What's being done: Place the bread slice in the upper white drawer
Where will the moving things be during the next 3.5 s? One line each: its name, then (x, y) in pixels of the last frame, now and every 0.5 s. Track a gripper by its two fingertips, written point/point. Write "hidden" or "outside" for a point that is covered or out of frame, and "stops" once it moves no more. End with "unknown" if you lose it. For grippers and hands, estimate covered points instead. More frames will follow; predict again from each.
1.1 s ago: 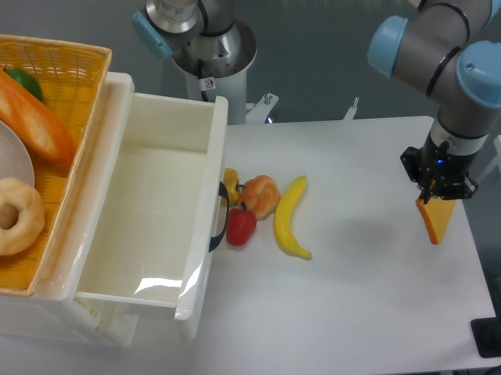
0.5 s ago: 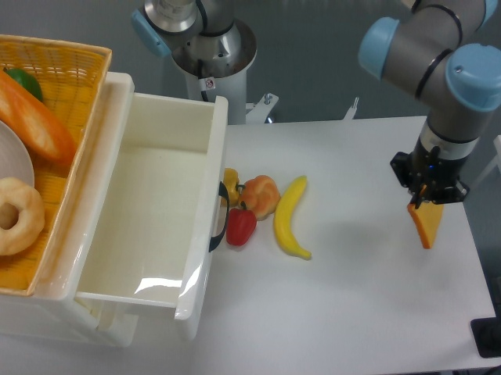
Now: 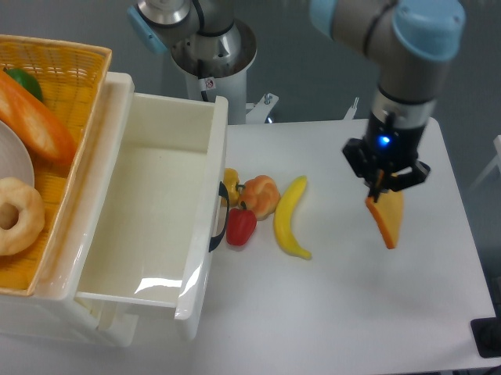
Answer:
bread slice: (387, 217) (303, 187) (218, 167) (154, 166) (163, 212) (170, 252) stops
gripper: (373, 198)/(373, 198) (295, 169)/(295, 169) (180, 141)/(180, 141) (127, 134)/(127, 134) (154, 141)/(103, 120) (209, 142)/(156, 129) (347, 146)/(292, 142) (426, 179)/(379, 161)

